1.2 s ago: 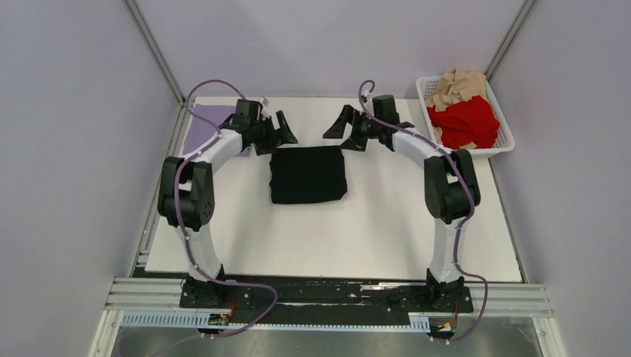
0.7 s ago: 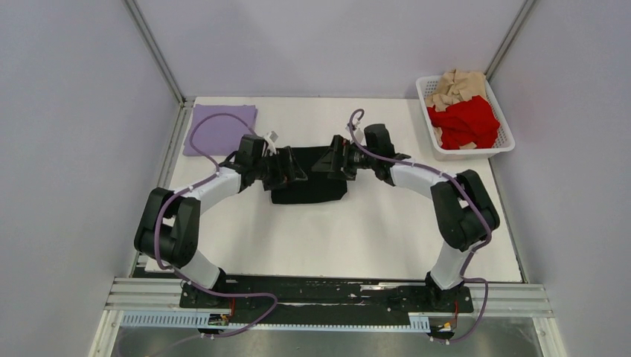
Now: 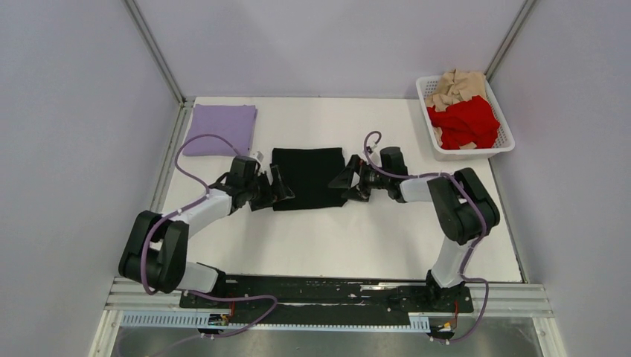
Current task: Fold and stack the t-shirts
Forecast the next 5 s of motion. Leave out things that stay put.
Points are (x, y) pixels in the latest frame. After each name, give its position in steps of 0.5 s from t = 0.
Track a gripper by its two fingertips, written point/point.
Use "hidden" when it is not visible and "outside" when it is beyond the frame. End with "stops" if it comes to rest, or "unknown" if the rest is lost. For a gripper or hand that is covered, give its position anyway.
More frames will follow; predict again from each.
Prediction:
folded black t-shirt: (310, 178) (310, 178) (310, 178) (306, 176) (277, 152) (248, 128) (235, 117) (234, 116) (233, 121) (232, 126) (231, 127)
robot's left gripper: (272, 203)/(293, 195) (257, 182)/(280, 173) (272, 178)/(288, 172) (282, 170)/(282, 170) (250, 132)/(250, 132) (231, 106)/(231, 106) (228, 90)/(228, 90) (226, 85)/(226, 85) (218, 90)/(218, 90) (205, 108)/(205, 108) (186, 109)/(204, 115)
robot's right gripper: (330, 183)/(342, 194) (351, 173)/(368, 176) (365, 183)/(386, 187) (371, 184)/(393, 189) (379, 180)/(402, 186) (384, 175)/(408, 182) (387, 173)/(411, 182) (389, 172)/(412, 181) (389, 175)/(412, 184) (390, 178)/(414, 188) (389, 183)/(413, 193)

